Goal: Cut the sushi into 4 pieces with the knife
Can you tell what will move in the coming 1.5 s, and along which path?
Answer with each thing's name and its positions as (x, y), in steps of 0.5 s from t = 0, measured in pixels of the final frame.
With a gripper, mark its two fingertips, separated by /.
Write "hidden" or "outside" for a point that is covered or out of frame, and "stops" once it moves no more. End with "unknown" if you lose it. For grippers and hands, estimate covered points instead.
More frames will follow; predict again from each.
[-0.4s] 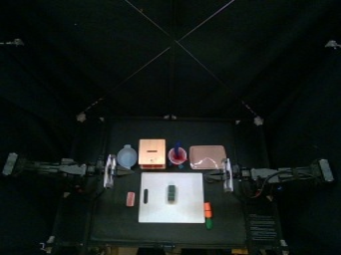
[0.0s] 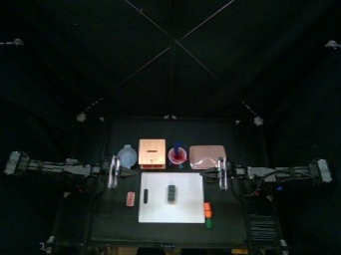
robot's right gripper: (205, 174)/(205, 174) (190, 166)/(190, 162) (181, 166)/(183, 154) (181, 167)/(182, 155)

